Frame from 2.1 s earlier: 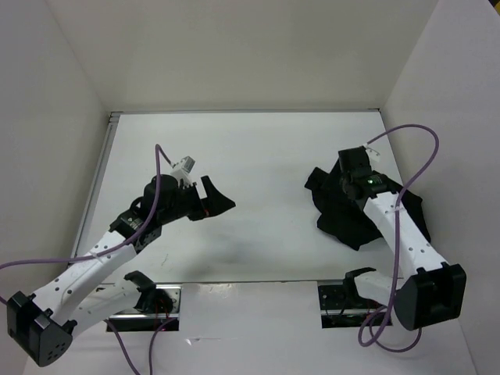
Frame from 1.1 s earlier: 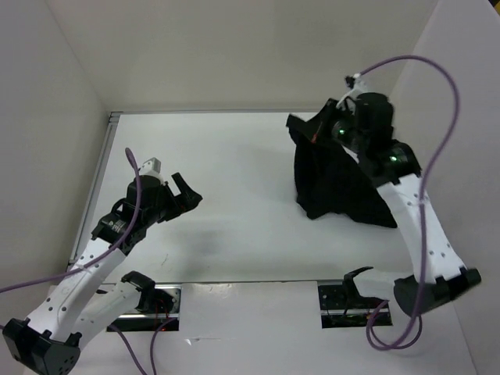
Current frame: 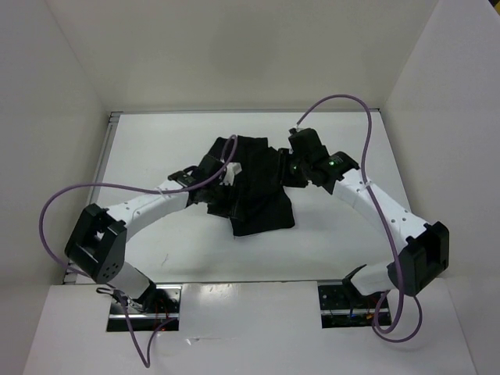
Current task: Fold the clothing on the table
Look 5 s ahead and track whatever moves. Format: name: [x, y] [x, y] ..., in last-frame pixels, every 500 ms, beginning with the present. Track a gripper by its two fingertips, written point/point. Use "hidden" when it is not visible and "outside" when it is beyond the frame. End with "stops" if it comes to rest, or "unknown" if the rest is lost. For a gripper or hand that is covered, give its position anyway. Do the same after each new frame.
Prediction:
black pleated skirt: [248, 183] [248, 183] [248, 182] [257, 180] [260, 200] [241, 214] [249, 174] [260, 150] [247, 171] stops
robot's left gripper: [230, 216]/[244, 218] [226, 222]/[240, 224] [236, 223]/[242, 224] [265, 205]/[265, 205] [250, 149]/[250, 149] [228, 178]/[228, 178] [264, 131]/[264, 131] [228, 175]/[228, 175] [209, 205]/[209, 205] [204, 206]/[204, 206] [203, 206]/[203, 206]
robot's right gripper: [273, 182]/[283, 183] [279, 179]/[291, 180] [281, 178]/[293, 180] [291, 181]/[304, 185] [330, 175]/[341, 183] [322, 180]/[333, 187] [324, 181]/[335, 188] [324, 181]/[335, 188] [303, 192]/[313, 196] [282, 191]/[291, 194] [276, 197]/[276, 197]

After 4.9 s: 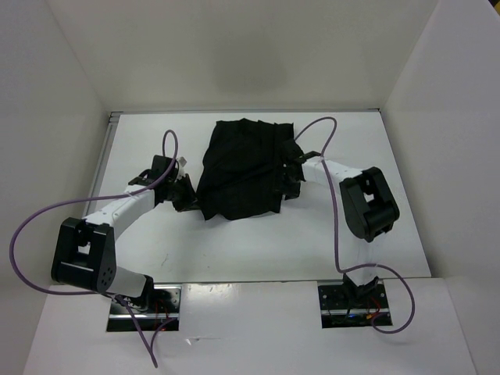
black pleated skirt: [246, 169] [248, 170] [248, 170] [245, 171] [241, 171] [239, 171] [252, 171] [258, 171] [253, 156] [262, 180] [255, 180]
robot's left gripper: [204, 206]/[204, 206] [205, 194]/[205, 194] [202, 203]/[202, 203] [196, 197]/[196, 197] [197, 195]/[197, 195] [197, 195]/[197, 195] [198, 195]/[198, 195] [204, 202]/[204, 202] [196, 146]/[196, 146] [187, 173]/[187, 173] [197, 161]/[197, 161]
robot's right gripper: [274, 196]/[284, 198] [288, 183]/[288, 183] [307, 178]/[321, 180] [280, 203]/[292, 205] [265, 201]/[276, 204] [256, 203]/[263, 204] [287, 196]/[287, 196] [306, 185]/[306, 185] [312, 136]/[312, 136] [349, 157]/[349, 157] [311, 150]/[311, 150]

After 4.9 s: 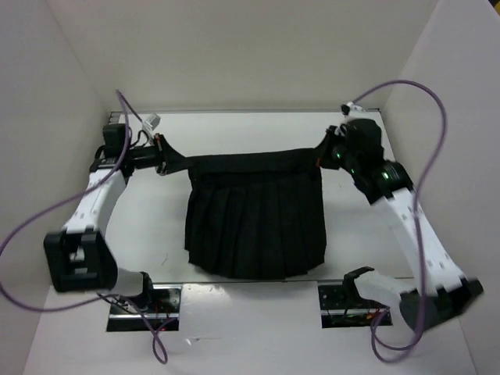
black pleated skirt: [256, 215] [254, 120] [262, 169] [262, 169] [262, 169] [262, 169] [264, 168] [264, 168] [260, 158] [257, 140] [258, 179]
robot's left gripper: [194, 164]/[194, 164] [189, 113]/[189, 113] [193, 224]/[199, 214] [195, 182]/[201, 176] [205, 216]/[213, 212] [210, 213]/[214, 210] [221, 212]/[221, 212] [219, 210]/[219, 210] [219, 210]/[219, 210] [208, 146]/[208, 146] [201, 188]/[201, 188]
robot's right gripper: [314, 152]/[314, 152] [323, 101]/[323, 101] [320, 195]/[330, 199] [312, 177]/[319, 180] [313, 201]/[319, 204] [313, 199]/[320, 202] [312, 202]/[319, 205] [309, 210]/[320, 215] [309, 211]/[309, 211] [315, 143]/[315, 143] [313, 188]/[313, 188]

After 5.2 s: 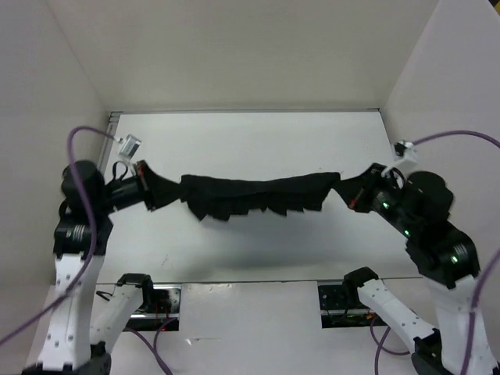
black pleated skirt: [259, 195] [251, 216] [247, 174] [242, 189] [238, 181] [237, 171] [237, 177] [238, 177] [238, 177] [237, 177] [236, 180]
robot's left gripper: [191, 187]/[191, 187] [205, 158]/[205, 158] [210, 141]/[210, 141] [194, 162]/[194, 162] [194, 142]/[194, 142] [183, 150]/[183, 150] [186, 181]/[187, 180] [174, 159]/[176, 158] [176, 149]/[183, 145] [178, 155]/[185, 151] [204, 164]/[210, 161]
robot's right gripper: [333, 181]/[333, 181] [303, 152]/[303, 152] [297, 142]/[297, 142] [298, 169]/[298, 169] [293, 145]/[293, 145] [281, 177]/[281, 177] [281, 201]/[281, 201] [285, 168]/[294, 169] [297, 164]/[319, 170] [288, 175]/[300, 179] [284, 186]/[284, 186]

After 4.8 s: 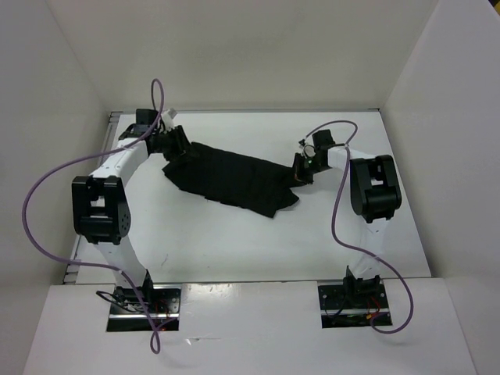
black pleated skirt: [231, 179] [245, 182] [249, 186] [255, 186] [276, 189] [272, 183] [269, 179] [265, 179] [258, 180] stops
robot's left gripper: [192, 159]/[199, 156] [233, 177]/[235, 177] [256, 161]/[256, 161] [261, 175]/[261, 175] [287, 185]/[287, 185] [265, 164]/[269, 164] [219, 162]/[220, 161] [230, 170]/[231, 170] [234, 177]/[235, 177] [228, 177]/[229, 177] [221, 137]/[223, 137]
robot's right gripper: [284, 186]/[284, 186] [296, 185]/[296, 185] [299, 194]/[299, 194] [299, 182]/[299, 182] [310, 167]/[310, 167] [313, 162]/[313, 162] [311, 158]/[311, 158] [276, 152]/[276, 152] [245, 158]/[245, 158] [229, 161]/[243, 167] [257, 143]/[257, 143]

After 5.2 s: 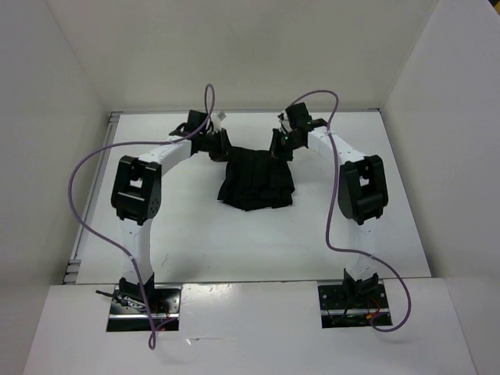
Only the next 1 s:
black pleated skirt: [256, 179] [257, 190] [258, 193]
robot's left gripper: [239, 159]/[239, 159] [229, 200]/[229, 199] [220, 180]/[226, 179]
robot's right gripper: [265, 163]/[265, 163] [279, 195]/[279, 195] [290, 156]/[308, 163]

